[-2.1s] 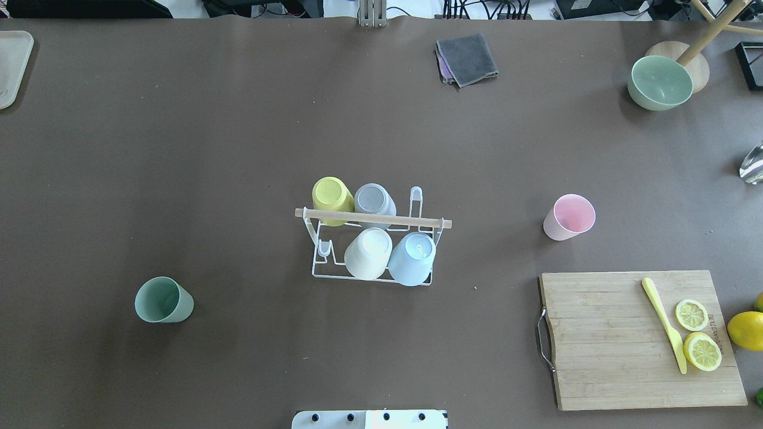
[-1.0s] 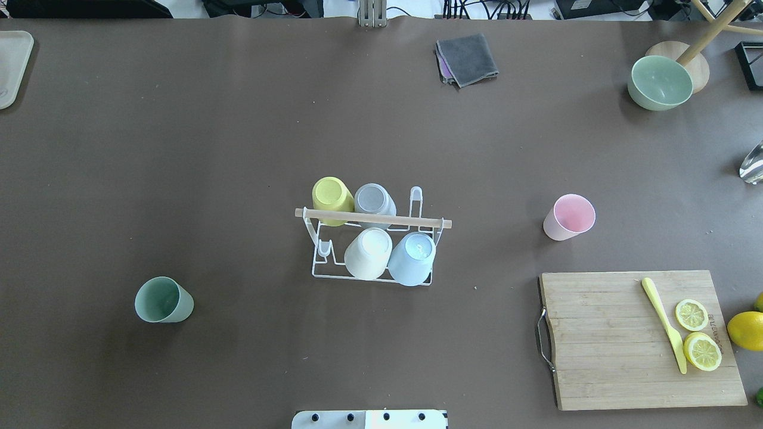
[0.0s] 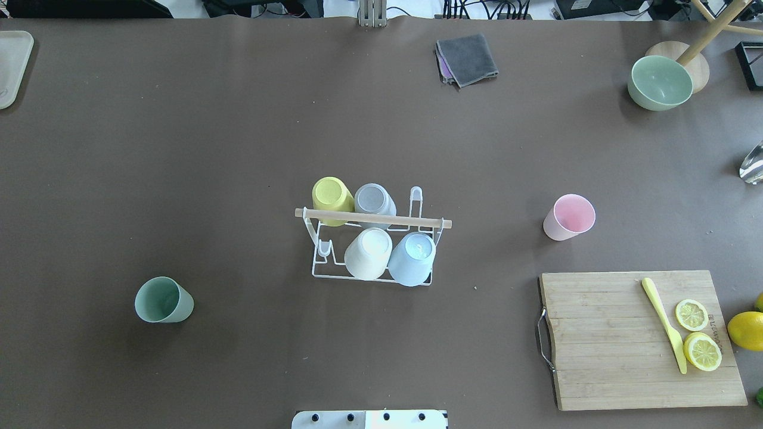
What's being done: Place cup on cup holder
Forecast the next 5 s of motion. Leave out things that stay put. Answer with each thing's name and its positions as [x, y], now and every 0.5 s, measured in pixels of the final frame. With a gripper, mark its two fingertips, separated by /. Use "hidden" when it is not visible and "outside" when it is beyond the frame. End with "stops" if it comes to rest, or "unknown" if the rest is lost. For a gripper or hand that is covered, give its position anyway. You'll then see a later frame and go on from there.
robot's left gripper: outside outside outside outside outside outside outside outside [31, 147]/[73, 143] [75, 169]/[123, 161] [109, 193]/[156, 181]
robot's right gripper: outside outside outside [762, 129]/outside [669, 118]/[715, 100] [599, 144]/[638, 122] [589, 154]/[617, 128] [574, 172]/[596, 147] [553, 188]/[577, 168] [538, 200]/[566, 180] [535, 212]/[563, 193]

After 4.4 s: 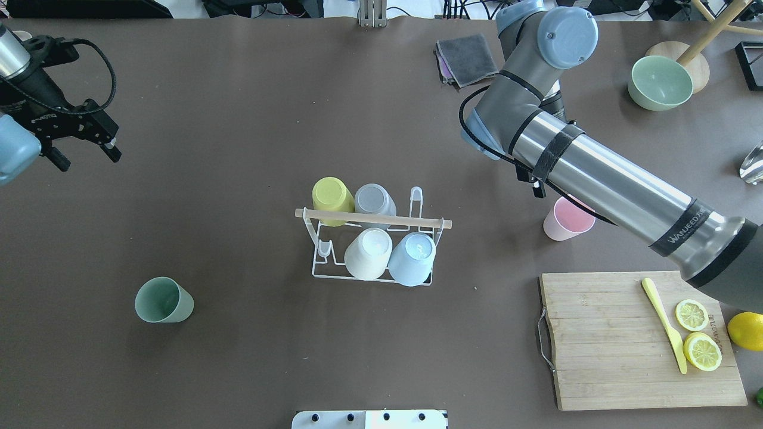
pink cup: [569, 218] [569, 218] [569, 218] [569, 218] [569, 218] [569, 218] [570, 217] [576, 207] [599, 172] [614, 132] [605, 109]
robot's left gripper: [68, 166]/[116, 158] [106, 188]/[153, 177] [123, 214]/[168, 201] [138, 241]/[181, 229] [149, 257]/[191, 244] [153, 270]/[196, 257] [148, 286]/[192, 274] [149, 295]/[194, 284] [151, 300]/[196, 289] [153, 303]/[196, 293] [161, 304]/[197, 295]
robot's right gripper: [540, 199]/[567, 180] [535, 209]/[563, 189] [540, 219]/[567, 199] [544, 222]/[571, 202] [544, 229]/[570, 209] [547, 231]/[571, 212] [551, 232]/[571, 215] [558, 224]/[577, 207] [587, 189]/[607, 171] [595, 141]/[617, 123] [584, 114]/[607, 99]

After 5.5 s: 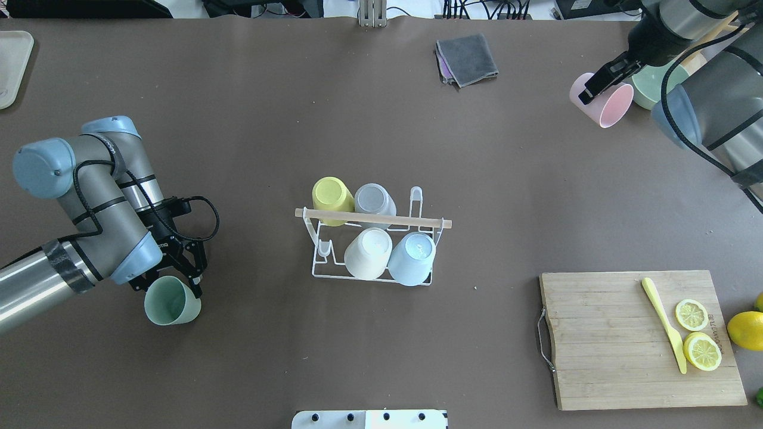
pink cup: [601, 100] [566, 88] [532, 76] [494, 71] [450, 86] [426, 111] [418, 137] [411, 162] [415, 170] [417, 173] [418, 198]
mint green cup: [172, 300] [155, 268] [138, 236] [122, 204] [109, 172] [106, 142] [123, 123] [142, 118] [137, 130] [138, 117] [164, 150]
robot's left gripper: [165, 305]/[196, 296] [154, 281]/[185, 270] [131, 244]/[164, 233] [119, 206]/[152, 195] [109, 170]/[141, 162] [104, 132]/[135, 127] [120, 106]/[147, 104] [143, 101]/[165, 105] [137, 111]/[152, 124] [136, 88]/[148, 111] [167, 117]/[171, 156]
robot's right gripper: [581, 102]/[603, 89] [602, 94]/[621, 79] [572, 73]/[589, 55] [466, 73]/[487, 54] [426, 85]/[449, 66] [413, 114]/[438, 95] [404, 142]/[430, 118] [393, 173]/[420, 145] [399, 184]/[426, 156] [402, 182]/[429, 154] [400, 188]/[436, 152]

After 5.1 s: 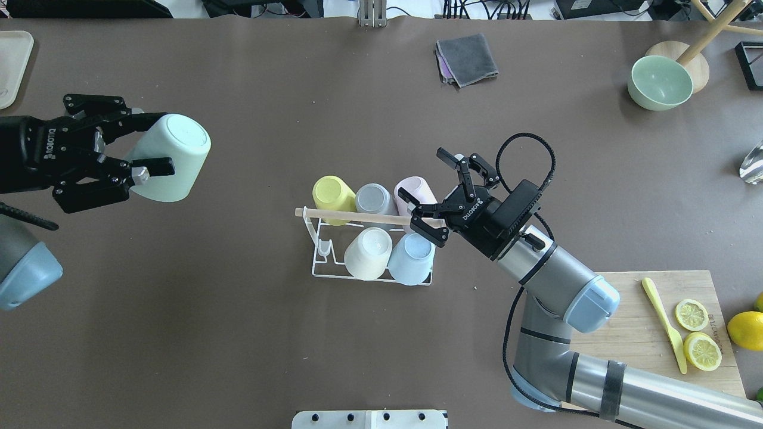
mint green cup: [169, 157] [189, 181] [245, 208] [295, 227] [315, 244] [322, 245] [324, 242] [324, 248] [324, 258] stops
robot's left gripper: [171, 124]/[174, 165] [189, 146]/[192, 194] [242, 180]/[247, 227] [300, 202]/[307, 243] [320, 226]/[326, 267] [321, 219]/[329, 259] [320, 215]/[329, 254] [323, 218]/[333, 256] [321, 218]/[331, 258] [313, 211]/[326, 266] [308, 204]/[322, 260]
robot's right gripper: [400, 186]/[437, 150] [438, 171]/[469, 133] [542, 149]/[565, 122] [667, 132]/[699, 126] [752, 142]/outside outside outside outside outside outside outside

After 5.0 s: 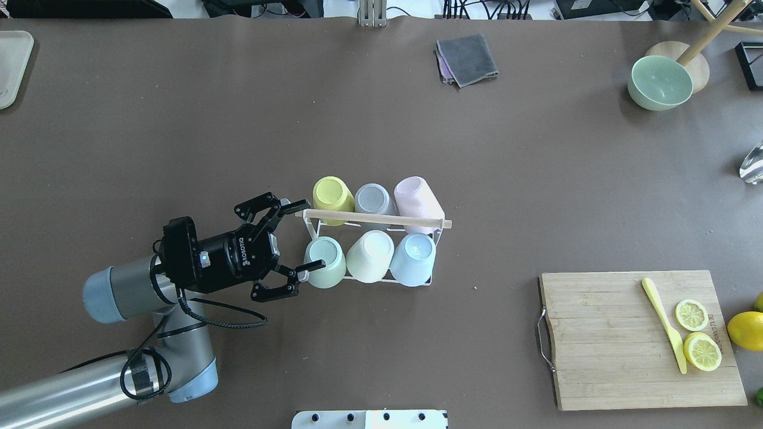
robot's left gripper: [309, 206]/[323, 261] [305, 177]/[322, 231] [296, 124]/[318, 169] [258, 112]/[286, 146] [200, 126]/[233, 150] [79, 135]/[122, 150] outside outside outside outside outside

